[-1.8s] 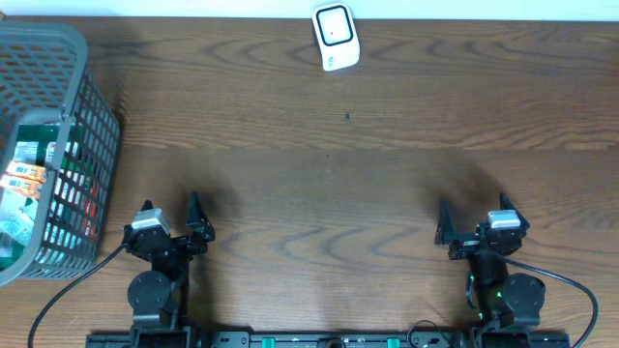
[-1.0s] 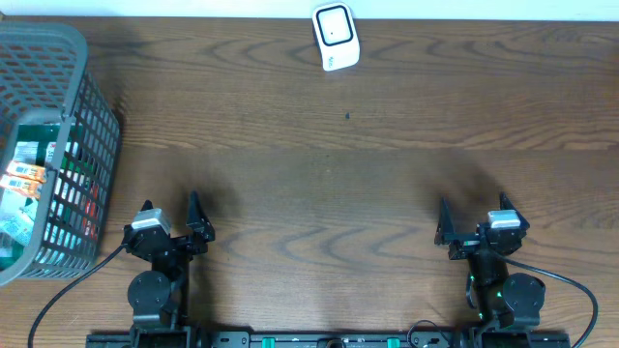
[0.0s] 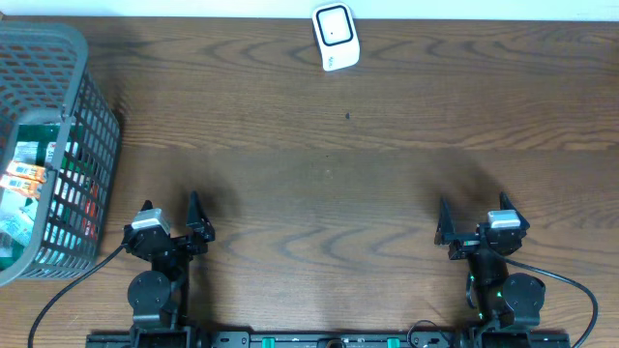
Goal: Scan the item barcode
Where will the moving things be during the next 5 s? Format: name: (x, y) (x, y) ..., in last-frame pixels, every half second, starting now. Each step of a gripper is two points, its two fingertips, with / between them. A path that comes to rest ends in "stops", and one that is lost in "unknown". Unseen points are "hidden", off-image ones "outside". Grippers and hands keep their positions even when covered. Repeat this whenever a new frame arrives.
robot's left gripper: (151, 203)/(194, 195) (151, 203)/(194, 195) (151, 203)/(194, 195) (151, 203)/(194, 195) (151, 203)/(194, 195) (157, 203)/(199, 197) (144, 212)/(192, 206) (105, 130)/(166, 119) (64, 88)/(73, 81) outside outside

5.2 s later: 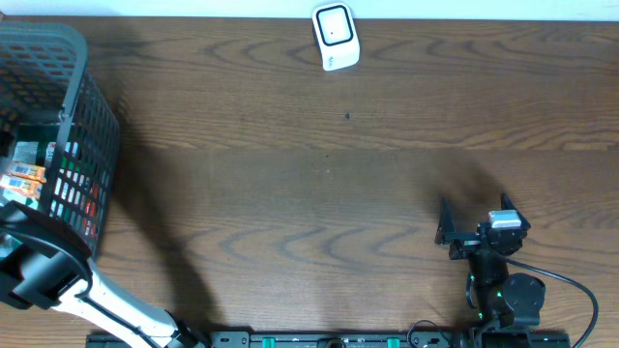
orange tissue packet: (20, 186) (20, 186) (20, 186) (20, 186) (20, 186) hidden hidden (265, 126) (319, 146) (342, 160) (339, 162)
robot's left gripper: outside/(8, 158) outside/(11, 170) (5, 199)/(19, 176) (11, 202)/(25, 180) (23, 203)/(32, 189) outside/(3, 176) outside (221, 113)/(232, 111) (319, 146)/(328, 147) (339, 158)/(347, 159) (336, 162)/(344, 164)

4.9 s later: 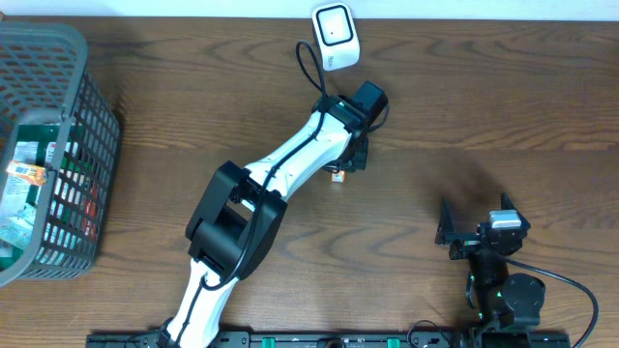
orange tissue packet: (339, 162) (336, 162) (335, 162) (322, 162) (314, 161) (314, 161) (314, 161) (313, 158) (310, 153) (304, 143) hidden
robot's left gripper: (336, 163)/(344, 164) (329, 161)/(351, 165) (316, 154)/(345, 157) (162, 54)/(199, 38) (64, 90)/(98, 63) (188, 105)/(214, 97) (282, 156)/(295, 156) (298, 161)/(310, 162) (310, 165)/(312, 166) (295, 148)/(297, 148) (310, 165)/(312, 165)

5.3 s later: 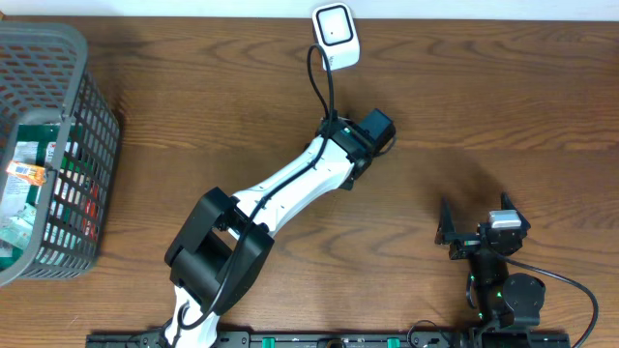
orange tissue packet: hidden hidden (307, 178) (307, 178) (307, 178) (307, 178) (303, 177) (269, 172) hidden hidden hidden
robot's left gripper: (315, 170)/(317, 171) (302, 178)/(304, 179) (299, 177)/(309, 180) (304, 178)/(309, 180) (303, 173)/(309, 175) (280, 164)/(292, 162) (301, 182)/(303, 182) (260, 170)/(262, 170) (238, 167)/(240, 167) (260, 172)/(262, 173) (275, 170)/(277, 171)

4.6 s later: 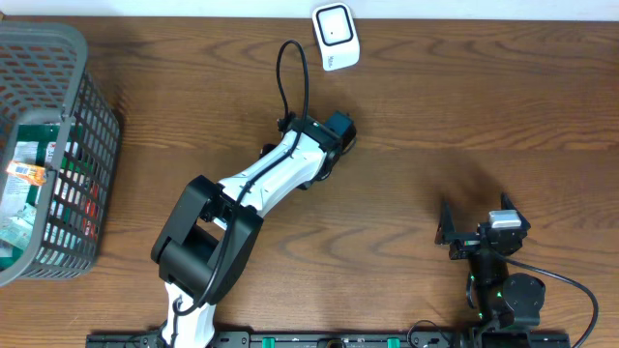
robot's left gripper: (262, 171)/(265, 172) (275, 170)/(278, 171) (282, 169)/(284, 170) (291, 172)/(296, 173) (295, 173)/(307, 177) (280, 163)/(296, 160) (294, 174)/(298, 173) (245, 166)/(248, 165) (226, 166)/(229, 167) (236, 168)/(239, 170) (243, 173)/(252, 175)

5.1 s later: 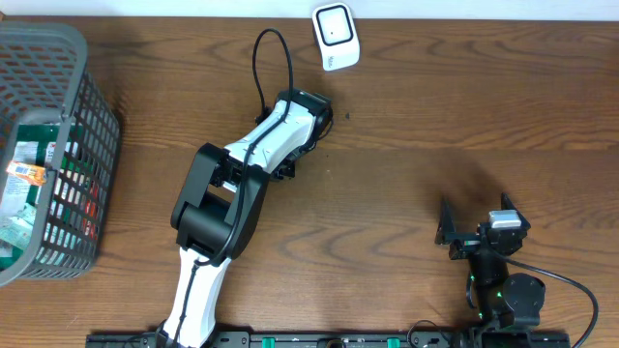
orange tissue packet: (26, 172) (26, 172) (26, 172) (26, 172) (26, 172) (26, 172) (101, 170) (195, 166) (289, 163) (285, 166) (281, 169)
robot's left gripper: (242, 174)/(253, 177) (239, 169)/(260, 174) (111, 49)/(147, 29) outside (7, 175)/(24, 148) (28, 183)/(44, 159) (14, 157)/(16, 154) (90, 110)/(95, 106) (285, 160)/(289, 160) (293, 171)/(297, 171) (283, 174)/(287, 174)

